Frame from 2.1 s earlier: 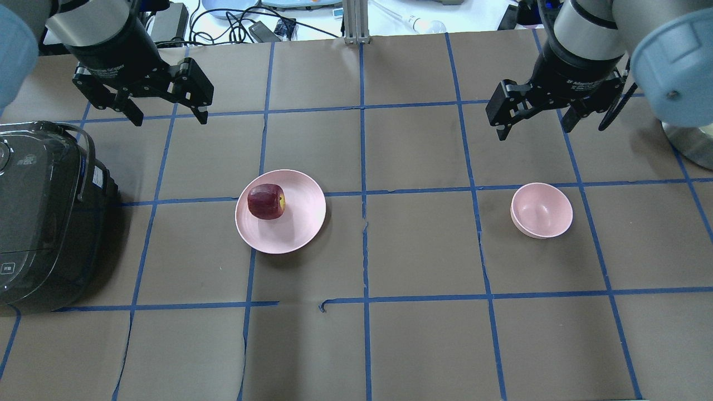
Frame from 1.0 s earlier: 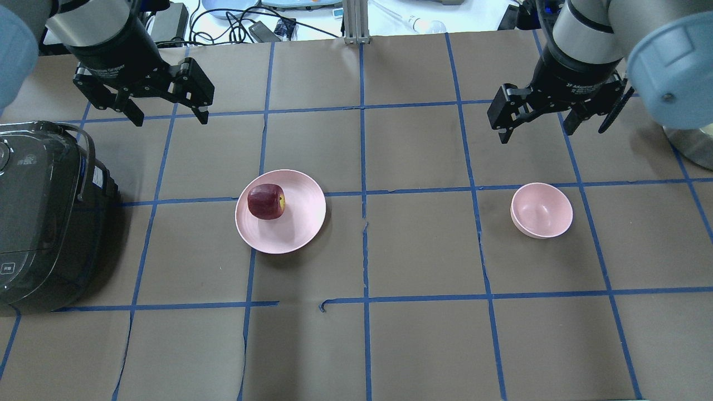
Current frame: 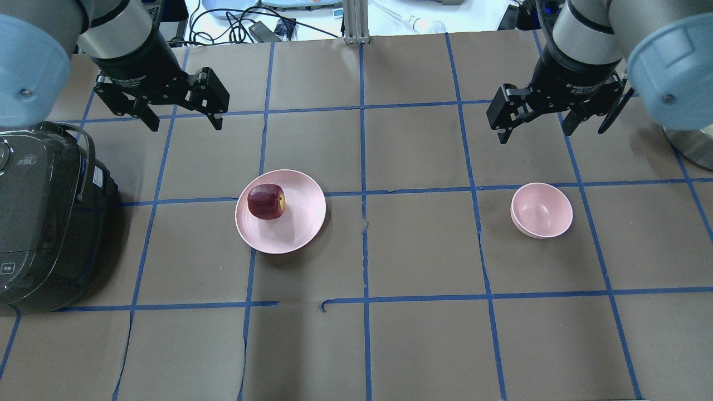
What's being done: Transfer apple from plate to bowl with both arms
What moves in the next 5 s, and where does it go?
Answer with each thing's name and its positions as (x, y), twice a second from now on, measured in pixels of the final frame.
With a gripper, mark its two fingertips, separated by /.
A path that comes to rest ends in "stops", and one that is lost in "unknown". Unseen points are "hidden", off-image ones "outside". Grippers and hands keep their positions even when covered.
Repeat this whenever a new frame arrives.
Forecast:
red apple: (266, 202) (266, 202) (266, 202) (266, 202) (266, 202) (266, 202) (266, 202) (266, 200) (264, 196) (257, 191) (258, 184)
small pink bowl: (541, 211) (541, 211) (541, 211) (541, 211) (541, 211) (541, 211) (541, 211) (541, 210) (537, 206) (504, 201) (456, 214)
robot's left gripper: (160, 128)/(218, 125) (163, 125)/(221, 123) (163, 124)/(221, 122) (166, 126)/(223, 123) (213, 150)/(260, 149) (236, 185)/(278, 182) (244, 198)/(283, 194) (250, 204)/(285, 201) (252, 200)/(282, 197) (244, 192)/(275, 190) (239, 183)/(271, 182)
robot's right gripper: (503, 139)/(562, 132) (503, 139)/(562, 132) (504, 139)/(563, 132) (505, 138)/(564, 131) (529, 138)/(585, 135) (556, 165)/(603, 164) (548, 197)/(590, 197) (544, 210)/(576, 210) (558, 211)/(560, 211) (535, 206)/(537, 206) (466, 218)/(468, 218)

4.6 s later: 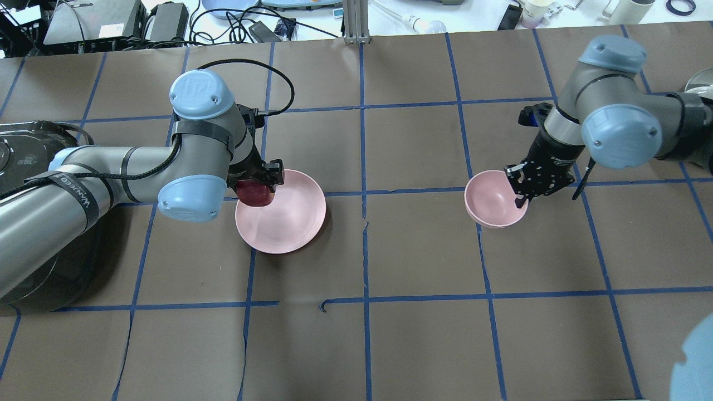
red apple: (255, 189) (258, 182) (274, 177) (295, 173) (331, 181) (377, 197) hidden hidden hidden hidden (429, 236)
small pink bowl: (496, 199) (445, 219) (425, 229) stops
robot's left gripper: (241, 190)/(273, 189) (239, 182)/(271, 180) (261, 176)/(293, 177) (280, 173)/(312, 173) (309, 177)/(342, 175) (360, 197)/(395, 192) (389, 216)/(423, 212) (405, 220)/(438, 216) (408, 226)/(441, 223) (407, 230)/(443, 225) (406, 222)/(448, 216)
robot's right gripper: (519, 205)/(521, 206) (457, 223)/(459, 223) (447, 234)/(449, 234) (445, 231)/(462, 231) (465, 189)/(506, 191) (534, 152)/(582, 156) (558, 144)/(610, 148) (561, 140)/(613, 145) (561, 140)/(613, 144) (561, 134)/(614, 139) (564, 129)/(618, 133)

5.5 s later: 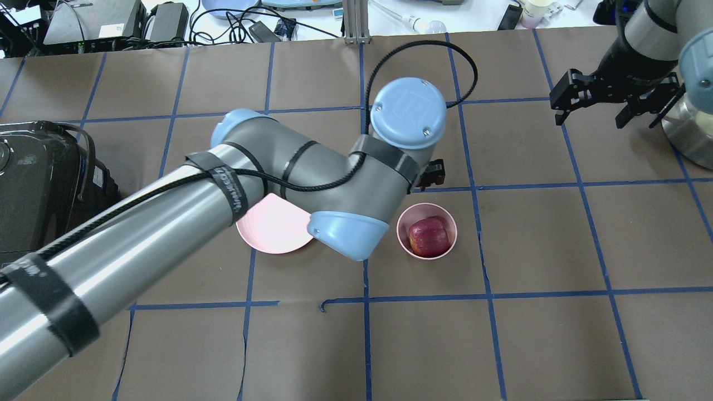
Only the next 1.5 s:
robot's left gripper: (372, 191)/(418, 185) (272, 160)/(323, 158) (192, 147)/(248, 145) (161, 145)/(219, 145)
robot's right gripper: (559, 121)/(614, 124) (521, 119)/(580, 122) (503, 136)/(564, 140) (488, 141)/(549, 145)

